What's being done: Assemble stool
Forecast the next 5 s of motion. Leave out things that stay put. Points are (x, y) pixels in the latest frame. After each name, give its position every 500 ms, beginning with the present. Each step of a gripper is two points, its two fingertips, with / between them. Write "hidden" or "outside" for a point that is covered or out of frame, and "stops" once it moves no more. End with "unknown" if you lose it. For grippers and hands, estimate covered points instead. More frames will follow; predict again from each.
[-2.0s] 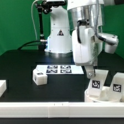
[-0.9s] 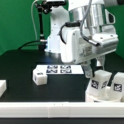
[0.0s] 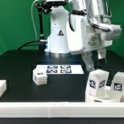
white tagged stool leg: (98, 83) (98, 83) (98, 83) (98, 83) (98, 83) (97, 83) (97, 83) (96, 84) (95, 84) (93, 84) (94, 84)
gripper: (102, 65)/(93, 70) (96, 67)/(99, 71) (92, 68)/(108, 70) (86, 69)/(111, 69) (86, 71)/(111, 69) (82, 73)/(106, 70) (82, 75)/(103, 72) (87, 75)/(98, 74) (86, 75)/(99, 74) (86, 75)/(99, 75) (93, 74)/(103, 76)

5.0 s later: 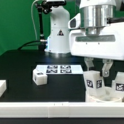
gripper: (93, 74)/(103, 76) (97, 74)/(101, 77) (99, 75)/(99, 77) (100, 74)/(96, 77) (101, 67)/(96, 72) (97, 64)/(102, 67) (88, 69)/(108, 71) (84, 69)/(110, 70) (85, 71)/(110, 70) (85, 72)/(105, 70) (89, 75)/(103, 72)

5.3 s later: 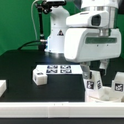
white tagged stool leg: (93, 84) (93, 84) (93, 84) (95, 84) (96, 84) (97, 85) (98, 85) (99, 86) stops
white tagged stool leg: (119, 86) (118, 86) (116, 86) (117, 86) stops
gripper: (88, 78)/(102, 74) (91, 78)/(99, 76) (89, 78)/(100, 77) (87, 78)/(100, 78) (88, 77)/(100, 79) (94, 76)/(102, 79) (96, 76)/(100, 79) (100, 77)/(96, 80) (102, 77)/(95, 80) (105, 72)/(100, 77) (98, 73)/(106, 77)

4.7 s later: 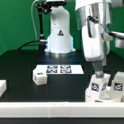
white tagged stool leg: (99, 86) (99, 86) (99, 86) (99, 86) (99, 86) (96, 86) (95, 86) (95, 86) (94, 87) (94, 87) (91, 87)
white tagged stool leg: (118, 85) (118, 85) (118, 85) (118, 85) (118, 85) (115, 86) (115, 86) (115, 86) (113, 85) (113, 85) (111, 86)
round white stool seat: (103, 97) (103, 97) (103, 97) (103, 97) (103, 97) (100, 97) (100, 97) (100, 97) (96, 98) (96, 98) (95, 98)
gripper: (103, 73)/(102, 77) (95, 74)/(109, 77) (88, 75)/(110, 76) (83, 76)/(109, 75) (89, 76)/(111, 73) (89, 76)/(106, 73) (96, 74)/(102, 71) (93, 82)/(99, 78) (89, 84)/(93, 81) (88, 83)/(94, 81) (84, 83)/(94, 82)

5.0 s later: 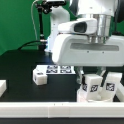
white tagged stool leg: (111, 86) (116, 86) (118, 85) (118, 85) (117, 86) (117, 87) stops
round white stool seat: (95, 98) (100, 98) (102, 97) (103, 97) stops
gripper: (84, 83)/(94, 82) (85, 83)/(99, 84) (91, 83)/(104, 84) (93, 82)/(102, 84) (91, 82)/(97, 84) (85, 75)/(99, 79) (59, 67)/(77, 69) (60, 67)/(78, 69) (55, 68)/(75, 70) (44, 68)/(68, 69) (43, 69)/(66, 69)

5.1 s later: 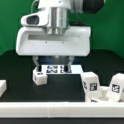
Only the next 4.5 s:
white tagged stool leg: (40, 77) (40, 77) (40, 77) (40, 77) (40, 77) (40, 77) (40, 77) (39, 77) (40, 75) (47, 65)
gripper: (41, 71)/(64, 71) (28, 76)/(49, 77) (32, 78)/(52, 77) (36, 79)/(55, 78) (35, 80)/(53, 78) (34, 79)/(52, 77) (31, 80)/(49, 78) (30, 80)/(48, 79) (34, 80)/(43, 79) (40, 69)/(50, 68)

